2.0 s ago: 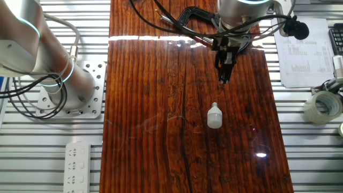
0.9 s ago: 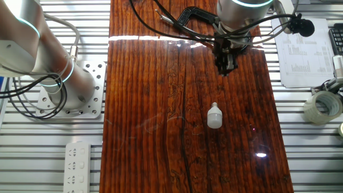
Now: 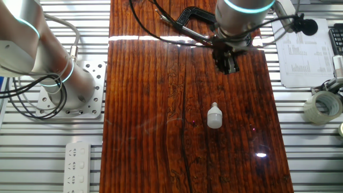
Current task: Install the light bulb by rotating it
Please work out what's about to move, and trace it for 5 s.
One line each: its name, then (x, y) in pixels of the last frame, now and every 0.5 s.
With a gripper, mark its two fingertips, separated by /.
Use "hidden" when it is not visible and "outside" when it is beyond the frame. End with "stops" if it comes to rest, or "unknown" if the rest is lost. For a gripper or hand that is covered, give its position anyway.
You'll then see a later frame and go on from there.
gripper: (219, 69)/(219, 69) (225, 74)/(225, 74) (231, 85)/(231, 85) (239, 89)/(239, 89) (243, 98)/(247, 99) (240, 102)/(246, 104) (240, 100)/(251, 104) (238, 97)/(255, 102) stops

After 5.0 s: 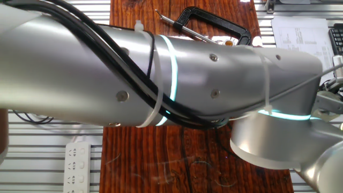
gripper: (237, 97)/(254, 102) (228, 99)/(245, 103) (228, 98)/(244, 104) (225, 100)/(242, 106) (217, 105)/(234, 110) (214, 111)/(232, 114) (211, 112)/(229, 115) (207, 114)/(225, 116) stops

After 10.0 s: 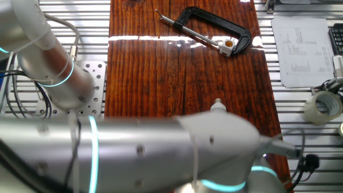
white light bulb: (218, 112) hidden hidden hidden (241, 72) (241, 64) (242, 55) (243, 45) (244, 45) (244, 45) (243, 41)
gripper: (212, 112)/(225, 116) (219, 103)/(232, 108) (229, 92)/(241, 98) (232, 79)/(244, 86) (236, 68)/(247, 77) (239, 56)/(249, 66) (237, 45)/(247, 56) (240, 38)/(249, 50) (241, 40)/(250, 51) (241, 40)/(250, 51) (239, 32)/(247, 43)

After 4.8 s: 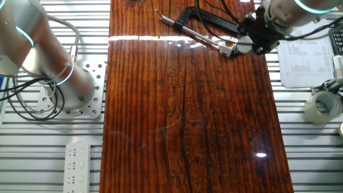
white light bulb: (244, 45) (243, 36) (244, 33) (244, 33) (240, 27) (238, 26) stops
gripper: (240, 39)/(249, 50) (239, 27)/(246, 39) (240, 26)/(247, 38) (239, 28)/(248, 38) (235, 19)/(242, 30) (231, 17)/(237, 28) (232, 20)/(238, 31) (236, 19)/(240, 30) (233, 22)/(237, 33) stops

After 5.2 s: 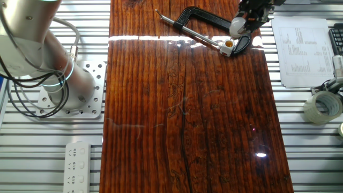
white light bulb: (237, 28) (234, 30) (235, 30) (234, 32) stops
gripper: (236, 22)/(239, 33) (232, 24)/(235, 34) (232, 25)/(236, 36) stops

